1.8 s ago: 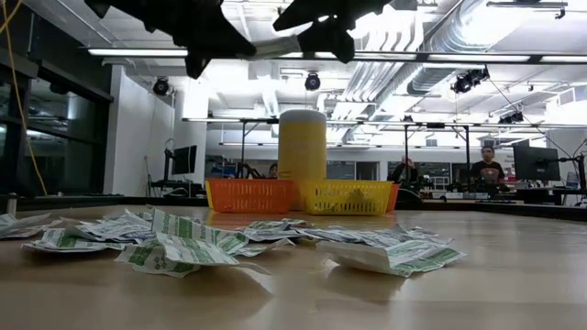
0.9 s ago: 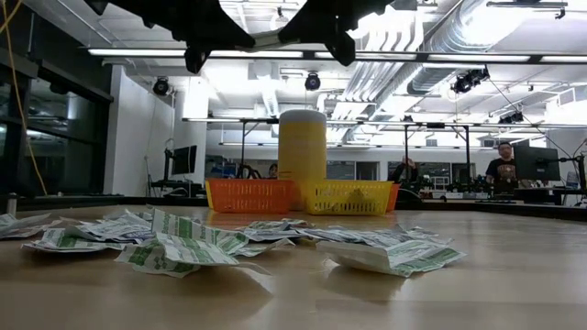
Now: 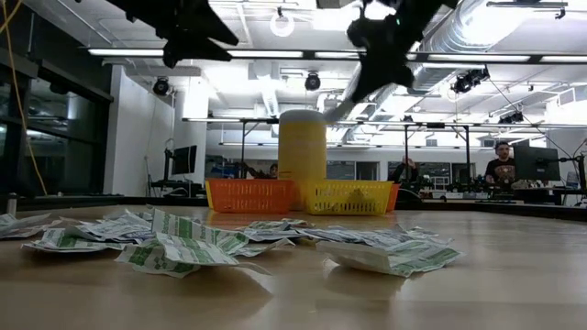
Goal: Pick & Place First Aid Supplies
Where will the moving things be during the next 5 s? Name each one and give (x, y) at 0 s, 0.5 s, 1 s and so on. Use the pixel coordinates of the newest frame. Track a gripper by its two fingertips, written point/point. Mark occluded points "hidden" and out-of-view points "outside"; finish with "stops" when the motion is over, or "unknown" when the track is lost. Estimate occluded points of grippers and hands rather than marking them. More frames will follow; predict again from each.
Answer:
white packet with dark print: (338, 111) (372, 146) hidden hidden hidden hidden hidden hidden hidden hidden hidden
robot's left gripper: (232, 58)/(238, 43) (230, 62)/(237, 46) (225, 70)/(233, 54) (218, 80)/(228, 64) (202, 98)/(212, 83) (158, 144)/(169, 133) (149, 157)/(156, 146) (152, 150)/(152, 136) (149, 149)/(148, 134) stops
robot's right gripper: (351, 99)/(352, 99) (381, 136)/(381, 136) (363, 162)/(363, 162) (358, 171)/(362, 174) (364, 148)/(374, 155) (358, 124)/(366, 136) (338, 109)/(347, 122) (301, 135)/(308, 146) (297, 174)/(305, 185) (233, 94)/(246, 123) (283, 141)/(300, 156)

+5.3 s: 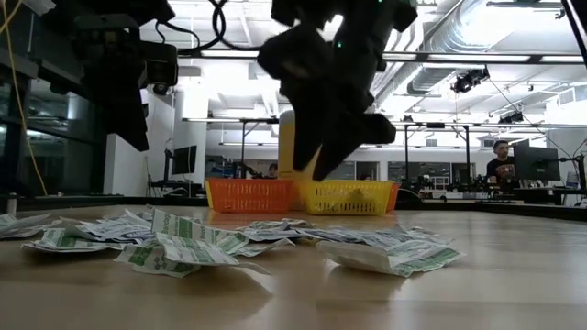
white packet with dark print: (279, 225) (279, 225) (279, 226) (279, 226) (282, 219) (327, 144) (364, 133) (361, 160) (358, 171) hidden hidden
robot's left gripper: (146, 148)/(145, 131) (147, 149)/(146, 132) (145, 150)/(144, 133) (146, 150)/(146, 134) (146, 150)/(146, 134) (148, 149)/(148, 133) (153, 150)/(158, 135) (179, 139)/(190, 121) (206, 120)/(217, 101) stops
robot's right gripper: (299, 168)/(316, 177) (291, 203)/(307, 208) (288, 214)/(303, 214) (311, 250)/(322, 250) (307, 229)/(308, 229) (329, 124)/(329, 124) (383, 125)/(383, 125) (374, 152)/(374, 152) (368, 176)/(368, 176) (373, 182)/(373, 182) (366, 182)/(371, 184)

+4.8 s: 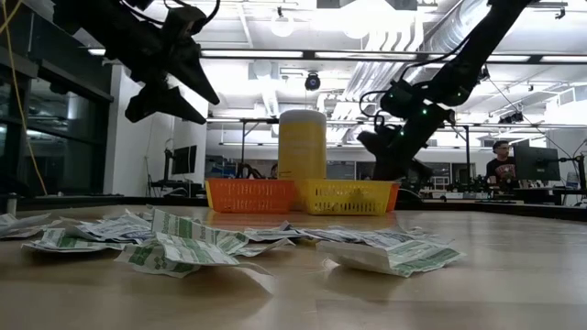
white packet with dark print: (389, 236) (389, 236) (389, 236) (389, 236) (389, 236) (389, 236) (389, 236) (385, 236) (375, 236) (366, 236) (355, 162)
robot's left gripper: (206, 121)/(219, 103) (192, 118)/(203, 99) (129, 154)/(144, 139) (121, 182)/(135, 164) (130, 175)/(138, 155) (136, 172)/(141, 152) stops
robot's right gripper: (371, 186)/(371, 186) (358, 168)/(371, 176) (352, 135)/(362, 148) (331, 105)/(341, 123) (357, 115)/(373, 135) (397, 134)/(425, 161) (414, 192)/(447, 225) (383, 220)/(420, 255) (400, 243)/(414, 254) (400, 235)/(400, 235) (376, 133)/(376, 133)

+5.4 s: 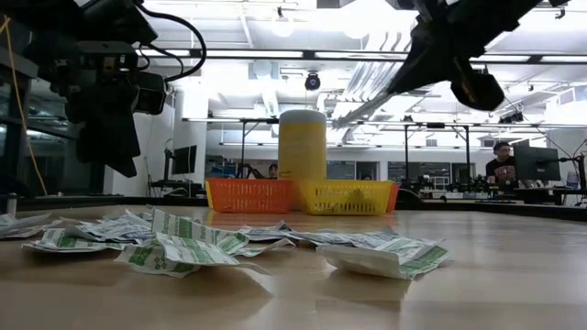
white packet with dark print: (363, 109) (377, 124) (369, 148) hidden hidden hidden hidden hidden hidden hidden hidden
robot's left gripper: (134, 174)/(138, 154) (147, 166)/(151, 145) (205, 79)/(201, 50) (189, 67)/(184, 39) (188, 63)/(183, 36) (183, 58)/(175, 28) (175, 50)/(162, 17) (167, 56)/(152, 22) (166, 55)/(152, 21) (164, 55)/(149, 21) (159, 72)/(145, 39)
robot's right gripper: (388, 95)/(388, 95) (397, 108)/(397, 108) (386, 136)/(386, 136) (372, 163)/(372, 163) (372, 178)/(374, 180) (377, 150)/(390, 159) (406, 123)/(418, 138) (393, 124)/(404, 150) (398, 155)/(410, 189) (400, 196)/(408, 236) (391, 221)/(392, 249)

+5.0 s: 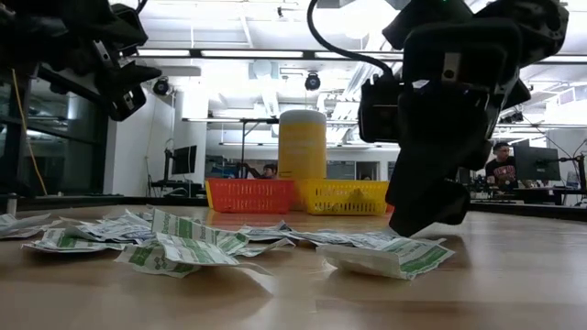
white packet with dark print: (372, 243) (372, 243) (372, 243) (372, 243) (385, 235) (376, 206) (344, 145) (331, 129) (335, 143) hidden hidden
white packet with green print: (386, 258) (386, 258) (386, 258) (386, 258) (386, 254) (377, 260) (371, 263) stops
robot's left gripper: (159, 73)/(145, 39) (156, 79)/(143, 46) (156, 79)/(143, 46) (156, 79)/(143, 46) (156, 81)/(143, 48) (156, 81)/(144, 49) (157, 81)/(144, 49) (158, 81)/(148, 49) (171, 90)/(168, 60) (182, 90)/(182, 63) (190, 72)/(190, 44)
robot's right gripper: (391, 222)/(391, 249) (391, 228)/(392, 253) (391, 231)/(395, 253) (387, 236)/(389, 245) (389, 239)/(389, 239) (376, 177)/(376, 177) (350, 110)/(350, 110) (340, 113)/(340, 113) (344, 133)/(344, 133) (351, 156)/(351, 156) (354, 163)/(356, 165)

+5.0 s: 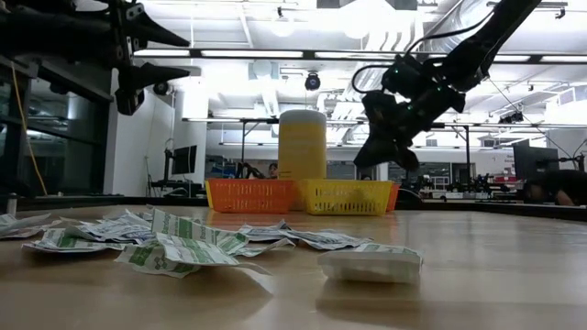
white packet with dark print: (327, 239) (327, 239) (327, 239) (327, 239) (327, 239) (327, 239) (325, 240) (323, 241) (324, 241) (331, 237) (338, 234)
white packet with green print: (371, 263) (371, 263) (371, 263) (371, 263) (371, 263) (371, 263) (371, 263) (371, 263) (373, 263) (379, 263) (385, 262)
robot's left gripper: (190, 72)/(190, 44) (193, 78)/(193, 51) (190, 105)/(190, 76) (183, 92)/(175, 61) (164, 59)/(150, 29) (154, 54)/(137, 23) (152, 61)/(137, 29) (152, 67)/(136, 36) stops
robot's right gripper: (354, 163)/(356, 165) (352, 141)/(357, 157) (346, 132)/(345, 150) (381, 143)/(377, 160) (369, 143)/(366, 168) (334, 198)/(329, 215) (334, 219)/(332, 234) (332, 231)/(336, 251) (336, 240)/(342, 255) (349, 257)/(350, 260) (343, 243)/(343, 243)

